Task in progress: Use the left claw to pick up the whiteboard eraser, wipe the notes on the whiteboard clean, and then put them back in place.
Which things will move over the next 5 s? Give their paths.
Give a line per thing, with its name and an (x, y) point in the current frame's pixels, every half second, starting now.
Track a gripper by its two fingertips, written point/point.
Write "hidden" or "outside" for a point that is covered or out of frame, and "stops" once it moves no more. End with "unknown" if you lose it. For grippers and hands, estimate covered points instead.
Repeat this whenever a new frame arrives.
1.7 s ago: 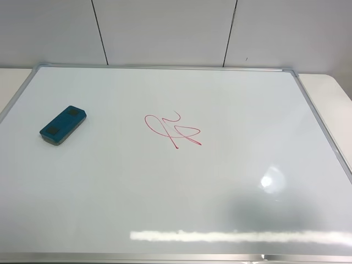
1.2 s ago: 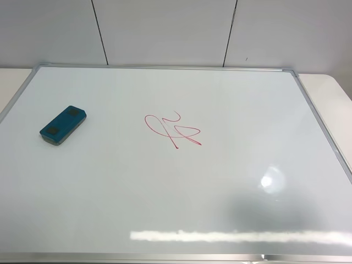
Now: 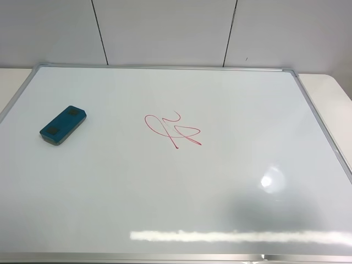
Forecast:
black robot gripper: outside outside (21, 102)/(3, 93) (35, 97)/(15, 88) (48, 99)/(27, 89) (59, 109)/(38, 99) (66, 122)/(45, 112) (73, 127)/(52, 117) (76, 132)/(54, 120) (74, 132)/(56, 122) (73, 131)/(57, 122)

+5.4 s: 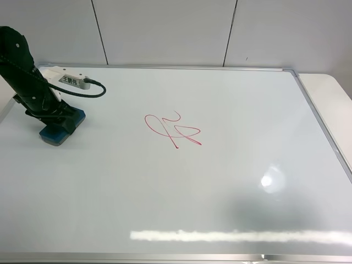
blue whiteboard eraser: (62, 126) (58, 113) (95, 110) (132, 114) (140, 119) (142, 118) (159, 127) (184, 143) (175, 133) (142, 114) (146, 116)
black robot gripper: (73, 131)/(57, 123) (70, 119)/(53, 110) (107, 114)/(89, 107) (143, 120)/(125, 111) (149, 125)/(133, 115) (151, 124)/(135, 114) (169, 135)/(152, 124) (194, 151)/(177, 139) (185, 142)/(168, 130) (151, 121)/(136, 111) (155, 123)/(139, 113)

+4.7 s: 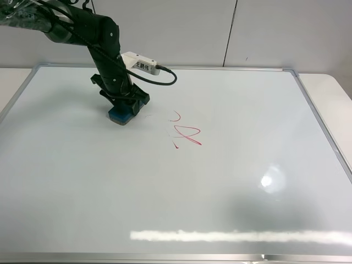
blue whiteboard eraser: (127, 108) (160, 123) (183, 137) (193, 138) (151, 105) (150, 109) (150, 112) (121, 113) (59, 109) (6, 114) (4, 140)
black robot gripper: (136, 114)/(121, 105) (169, 130)/(153, 119) (191, 146)/(175, 133) (200, 148)/(185, 134) (160, 112)/(145, 102) (160, 117)/(144, 106) (160, 122)/(143, 110) (132, 122)/(114, 111) (69, 118)/(51, 108) (16, 123)/(0, 113) (15, 151)/(0, 139)

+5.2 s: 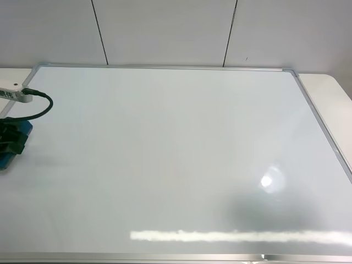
blue whiteboard eraser: (8, 145) (21, 144) (24, 144) (26, 146) stops
black robot gripper: (21, 152)/(1, 141) (35, 151)/(14, 141) (42, 151)/(18, 141) (48, 151)/(19, 141) (49, 148)/(18, 138) (45, 141)/(16, 131) (19, 115)/(0, 106) outside outside outside outside

